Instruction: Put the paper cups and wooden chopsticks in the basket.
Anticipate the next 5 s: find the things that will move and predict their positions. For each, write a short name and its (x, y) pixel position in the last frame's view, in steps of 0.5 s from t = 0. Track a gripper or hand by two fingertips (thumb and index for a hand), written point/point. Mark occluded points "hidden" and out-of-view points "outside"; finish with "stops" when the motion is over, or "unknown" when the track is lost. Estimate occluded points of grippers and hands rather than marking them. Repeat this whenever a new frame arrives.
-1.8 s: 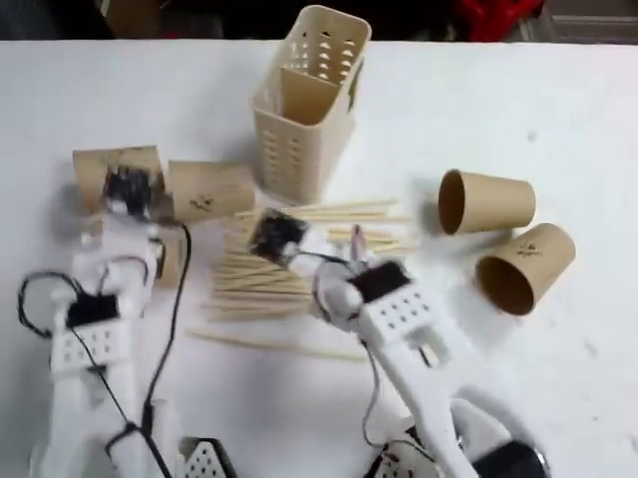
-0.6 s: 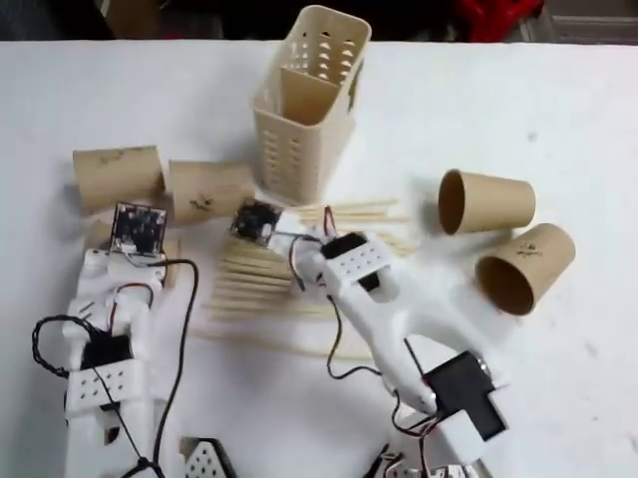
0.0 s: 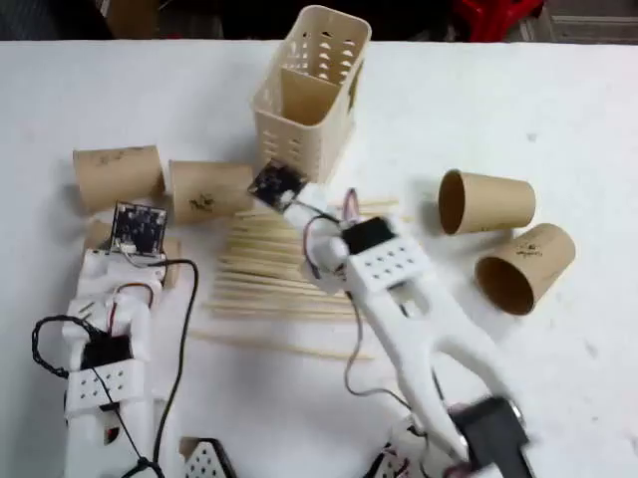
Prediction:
beige plastic basket: (307, 108) (307, 108) (307, 108) (307, 108) (307, 108) (307, 108) (307, 108) (307, 108) (310, 108) (315, 110) (321, 116)
brown paper cup: (525, 268) (525, 268) (523, 267) (521, 267) (526, 307) (480, 167) (378, 71) (334, 32) (334, 38) (338, 47) (350, 58)
brown paper cup: (485, 202) (485, 202) (485, 202) (485, 202) (480, 190) stops
right gripper: (307, 273)/(327, 247) (459, 265)/(484, 245) (477, 281)/(504, 261) (495, 297)/(524, 277) (536, 303)/(547, 297) (495, 171)/(508, 169) (401, 83)/(413, 81) (358, 48)/(370, 46) (357, 53)/(369, 51) (357, 62)/(369, 60) (370, 73)/(382, 72)
human hand: outside outside outside outside outside outside outside (404, 476)/(429, 466) (378, 476)/(416, 455) (327, 474)/(381, 424) outside

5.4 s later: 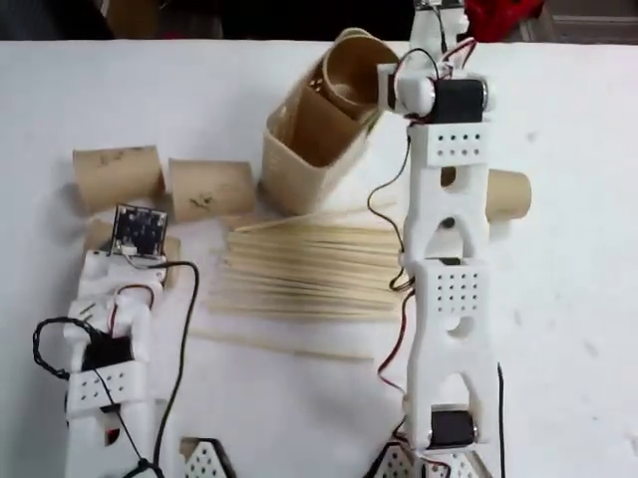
brown paper cup: (359, 76) (363, 88) (366, 90) (352, 88) (339, 80) stops
brown paper cup: (481, 195) (481, 195) (481, 195) (481, 195) (481, 195) (481, 195) (481, 195) (481, 195) (484, 197) (489, 203) (495, 208)
right gripper: (381, 88)/(393, 87) (385, 97)/(397, 97) (388, 99)/(400, 98) (372, 99)/(384, 95) (367, 84)/(380, 79) (351, 88)/(379, 74) (379, 82)/(405, 70) (424, 146)/(452, 132) (455, 183)/(485, 169) (465, 179)/(495, 167) (476, 174)/(506, 166)

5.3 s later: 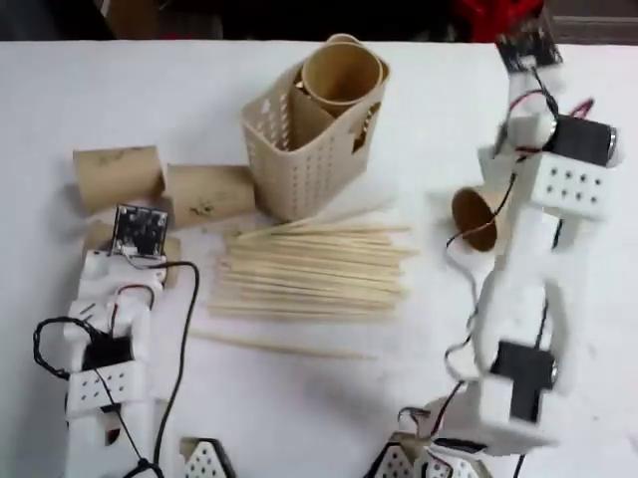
brown paper cup: (498, 211) (503, 211) (505, 211) (492, 213) (470, 231) (438, 181) (393, 107) (345, 68) stops
right gripper: (482, 171)/(512, 165) (439, 203)/(474, 179) (451, 233)/(490, 199) (472, 222)/(497, 202) (480, 226)/(492, 219) (455, 188)/(467, 183) (411, 121)/(423, 117) (361, 77)/(373, 73) (356, 69)/(372, 65) (354, 51)/(381, 47) (390, 105)/(421, 101)

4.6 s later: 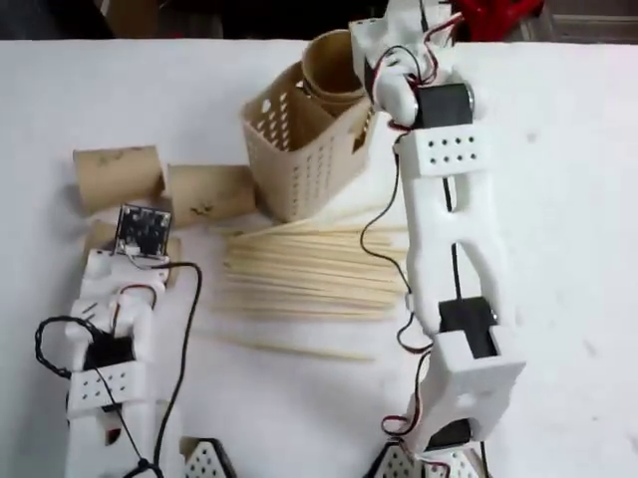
brown paper cup: (119, 177) (119, 177) (119, 177) (119, 177) (121, 175) (130, 179) (125, 186) (121, 192) (121, 192) (121, 192) (110, 192)
brown paper cup: (211, 194) (211, 194) (211, 194) (211, 194) (211, 194) (200, 178) (206, 191) (211, 201) stops
left gripper: (138, 281)/(154, 283) (129, 268)/(149, 271) (67, 213)/(92, 215) (46, 169)/(79, 171) (77, 158)/(108, 154) (108, 155)/(140, 149) (87, 139)/(119, 134) (69, 132)/(101, 128) (68, 161)/(98, 158) (86, 167)/(103, 167) (73, 170)/(84, 171)
right gripper: (354, 48)/(383, 44) (399, 119)/(431, 115) (424, 162)/(457, 158) (417, 254)/(449, 247) (411, 297)/(442, 289) (408, 303)/(439, 294) stops

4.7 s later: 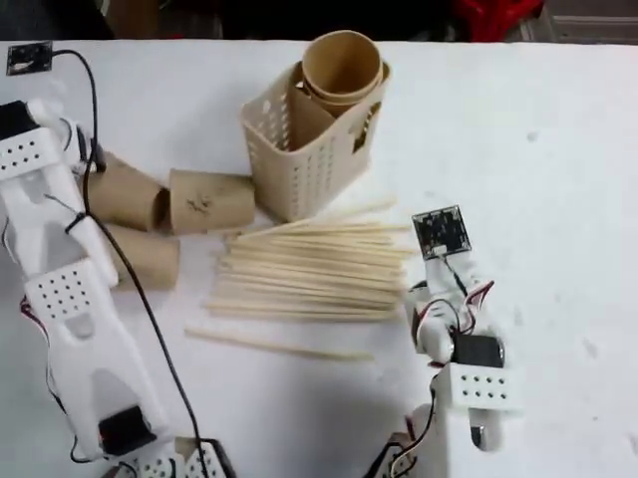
brown paper cup: (121, 192) (104, 191) (115, 194) (120, 193) (120, 189) (120, 186) (114, 196) stops
brown paper cup: (211, 201) (211, 201) (211, 201) (211, 200) (211, 199) (211, 197) (209, 192) (208, 188) stops
brown paper cup: (130, 256) (130, 256) (130, 256) (145, 256) (169, 256) (194, 257) (179, 255) (147, 188) (193, 72) (286, 18) (309, 30)
left gripper: (92, 167)/(103, 168) (60, 172)/(71, 173) (68, 214)/(96, 236) (100, 234)/(129, 259) (147, 239)/(167, 257) (194, 244)/(206, 254) (191, 242)/(201, 252) (143, 198)/(155, 206) (176, 91)/(188, 99) (281, 28)/(292, 35) (305, 39)/(321, 47)
right gripper: (408, 303)/(439, 294) (408, 303)/(439, 294) (408, 303)/(436, 293) (408, 303)/(431, 292) (408, 303)/(426, 291) (408, 303)/(420, 289) stops

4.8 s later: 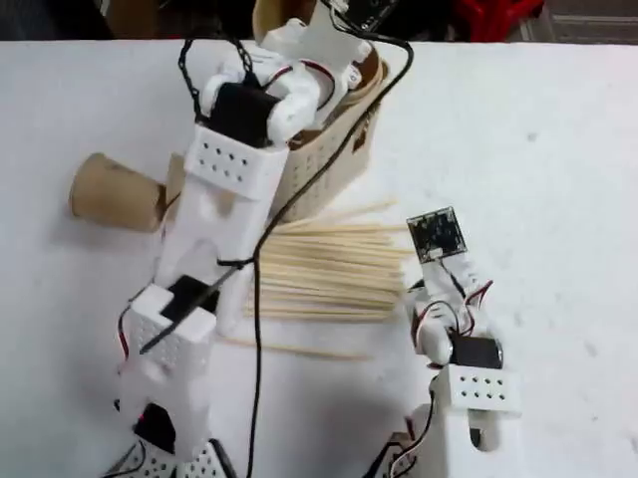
brown paper cup: (117, 193) (117, 193) (117, 193) (117, 193) (117, 193) (123, 197) (134, 211) (151, 229) (168, 244) (174, 250) (162, 251)
brown paper cup: (304, 26) (316, 35) (329, 44) (340, 60) stops
left gripper: (302, 38)/(314, 44) (310, 40)/(331, 53) (317, 41)/(348, 62) (297, 31)/(329, 53) (109, 96)/(141, 104) (47, 151)/(77, 151) (77, 174)/(106, 174) (100, 185)/(133, 194) (120, 199)/(155, 219) (126, 215)/(159, 240) (126, 228)/(144, 244)
right gripper: (408, 303)/(419, 289) (408, 303)/(419, 289) (408, 303)/(419, 289) (408, 303)/(419, 289) (403, 306)/(411, 293) (398, 308)/(403, 295) stops

